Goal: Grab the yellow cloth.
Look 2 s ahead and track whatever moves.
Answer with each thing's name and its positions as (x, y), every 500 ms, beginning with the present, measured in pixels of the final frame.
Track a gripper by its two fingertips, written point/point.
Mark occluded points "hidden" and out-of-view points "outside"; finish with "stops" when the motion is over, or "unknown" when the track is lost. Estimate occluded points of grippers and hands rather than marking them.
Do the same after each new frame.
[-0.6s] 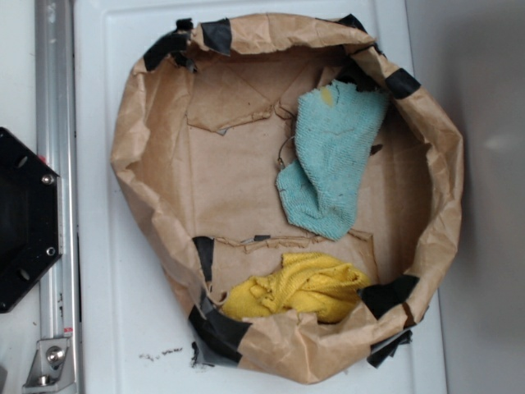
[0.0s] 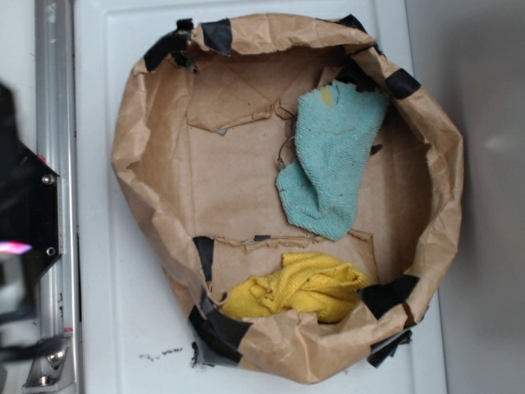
black robot gripper: outside outside (253, 215)/(324, 250) (275, 275)/(319, 284) (262, 279)/(284, 286)

